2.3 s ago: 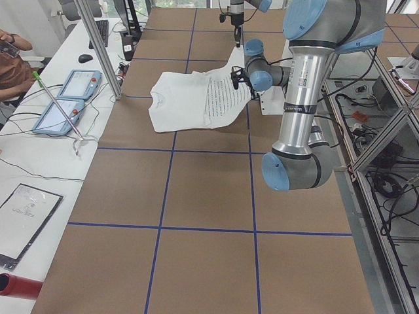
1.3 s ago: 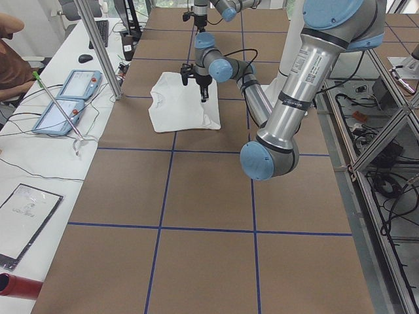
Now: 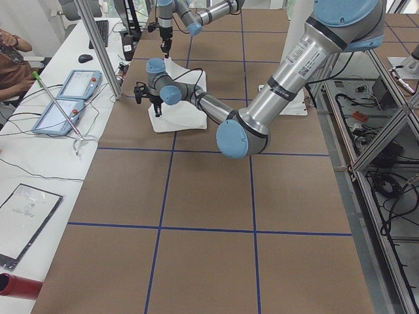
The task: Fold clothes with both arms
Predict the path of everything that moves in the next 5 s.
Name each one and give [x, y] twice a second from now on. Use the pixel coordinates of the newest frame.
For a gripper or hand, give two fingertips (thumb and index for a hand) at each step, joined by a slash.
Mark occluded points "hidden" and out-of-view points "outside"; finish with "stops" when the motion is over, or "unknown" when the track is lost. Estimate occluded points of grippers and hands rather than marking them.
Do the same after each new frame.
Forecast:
white printed T-shirt: [179, 98] [178, 99] [177, 101] [176, 102] [175, 102] [175, 102] [175, 102] [175, 102] [175, 102] [186, 93] [202, 83]
human hand on the left: [5, 48]/[12, 54] [11, 58]/[19, 61] [17, 67]/[26, 68] [20, 73]/[30, 72] outside outside outside [12, 75]/[18, 79] outside outside outside
human hand on the right: [3, 38]/[1, 35] [10, 45]/[7, 42] [17, 51]/[13, 49] [20, 55]/[16, 53] outside outside outside outside outside outside outside
robot's left gripper: [158, 116]/[158, 116] [154, 124]/[154, 123] [153, 122]/[153, 122] [153, 122]/[153, 119] [153, 125]/[151, 112] [155, 123]/[153, 110] [155, 121]/[153, 108] [155, 123]/[153, 110] [155, 124]/[153, 110] [155, 122]/[153, 109] [156, 120]/[154, 107]
robot's right gripper: [167, 58]/[168, 58] [165, 63]/[166, 62] [165, 64]/[165, 64] [167, 68]/[167, 67] [168, 69]/[171, 63] [191, 72]/[192, 67] [201, 76]/[203, 70] [202, 77]/[203, 72] [202, 76]/[202, 75] [208, 65]/[208, 65] [231, 59]/[231, 59]

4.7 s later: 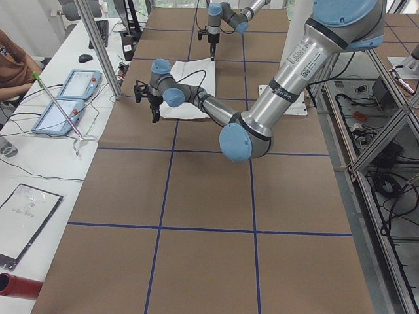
white printed T-shirt: [190, 90] [208, 80] [225, 77] [225, 78] [225, 78] [225, 78] [224, 79] [222, 80] [219, 82] [203, 89] [195, 92]
robot's left gripper: [154, 122]/[152, 109] [158, 119]/[157, 106] [164, 120]/[162, 106] [183, 112]/[183, 99] [212, 105]/[209, 93] [227, 105]/[222, 94] [223, 106]/[219, 97] [217, 104]/[216, 103] [199, 103]/[199, 103] [169, 102]/[169, 102] [154, 100]/[154, 100]
robot's right gripper: [213, 61]/[213, 61] [240, 59]/[240, 59] [264, 63]/[263, 62] [247, 62]/[246, 59] [218, 48]/[218, 44] [214, 45]/[214, 41] [213, 45]/[214, 42] [213, 46]/[214, 42] [212, 46]/[213, 42] [209, 47]/[210, 43] [207, 49]/[209, 45]

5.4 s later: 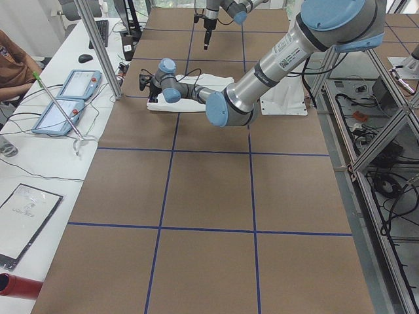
robot's left gripper: [150, 102]/[150, 99] [150, 102]/[149, 89] [166, 106]/[165, 92] [180, 106]/[179, 92] [182, 107]/[182, 93] [184, 106]/[183, 92] [185, 106]/[184, 92] [186, 104]/[185, 91] [189, 101]/[188, 88] stops
robot's right gripper: [206, 50]/[207, 45] [202, 54]/[203, 48] [200, 70]/[200, 62] [204, 84]/[204, 73] [204, 87]/[203, 76] [204, 86]/[203, 75] [203, 83]/[202, 73] [201, 80]/[200, 70] [199, 76]/[197, 66] [195, 67]/[193, 56] [194, 63]/[191, 53]

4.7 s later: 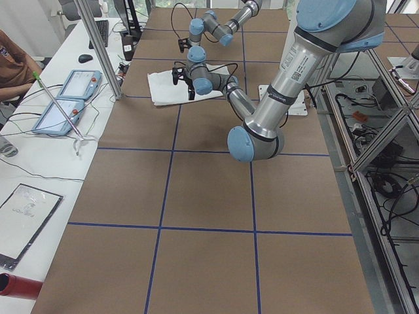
robot's left gripper: [190, 99]/[189, 86] [190, 100]/[189, 86] [190, 100]/[189, 86] [190, 99]/[189, 85] [192, 99]/[191, 86] [204, 97]/[201, 83] [231, 93]/[226, 82] [233, 94]/[227, 83] [236, 95]/[230, 86] [237, 94]/[233, 87] [234, 90]/[233, 88]
robot's right gripper: [194, 65]/[192, 54] [194, 64]/[191, 54] [199, 68]/[196, 58] [204, 66]/[201, 57] [211, 61]/[207, 51] [214, 59]/[210, 50] [215, 56]/[211, 48] stops

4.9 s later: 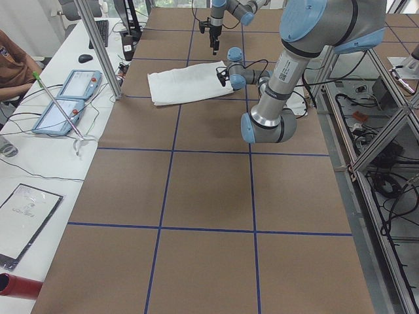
robot's right gripper: [215, 55]/[212, 48] [214, 55]/[212, 48] [214, 55]/[212, 48] [214, 55]/[212, 48] [215, 57]/[213, 49] [224, 66]/[224, 59] [227, 76]/[231, 69] [226, 78]/[232, 71] [228, 79]/[234, 71] stops

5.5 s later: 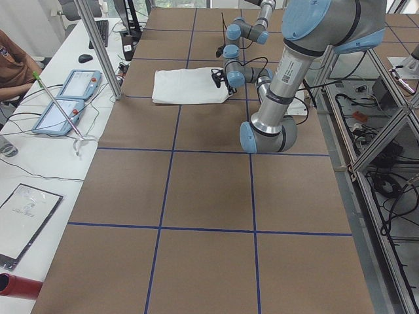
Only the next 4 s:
white printed T-shirt: [192, 86] [192, 86] [201, 87] [210, 88] [216, 89] [214, 89] [208, 89] [204, 90] [200, 91]
robot's left gripper: [230, 94]/[230, 94] [230, 94]/[230, 94] [232, 93]/[232, 93] [244, 89]/[244, 88] [255, 85]/[254, 84] [244, 83]/[244, 83] [219, 82]/[218, 81] [203, 82]/[203, 82] [193, 85]/[192, 85]
robot's right gripper: [231, 79]/[233, 75] [230, 76]/[231, 75] [231, 74]/[231, 74] [240, 72]/[241, 71] [251, 69]/[251, 68] [243, 67]/[243, 66] [223, 66]/[224, 65] [207, 67]/[208, 66] [196, 69]/[197, 69]

